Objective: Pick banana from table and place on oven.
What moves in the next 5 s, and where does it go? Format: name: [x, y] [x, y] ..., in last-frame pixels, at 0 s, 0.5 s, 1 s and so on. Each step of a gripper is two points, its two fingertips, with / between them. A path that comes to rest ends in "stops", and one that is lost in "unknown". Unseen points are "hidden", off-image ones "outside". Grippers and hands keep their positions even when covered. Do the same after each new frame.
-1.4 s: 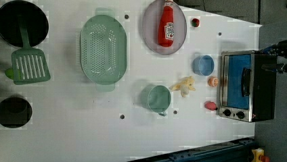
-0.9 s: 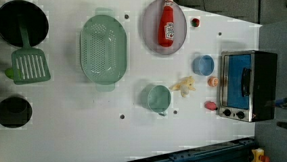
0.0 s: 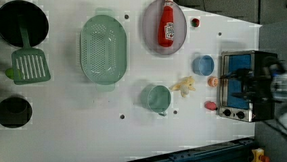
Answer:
peeled toy banana: [184, 86] [184, 86] [184, 86] [185, 85] [188, 84] [206, 81] [250, 77] [271, 75] [282, 81] [280, 91] [274, 91]
gripper: [220, 77]/[231, 94] [194, 79]/[204, 94] [183, 82]/[193, 95] [178, 84]/[186, 95] [182, 85]/[187, 91] [198, 84]/[202, 88] [242, 80]/[244, 86] [264, 78]/[268, 83] [276, 83]/[280, 88] [277, 90]/[281, 96] [276, 86]/[283, 98]

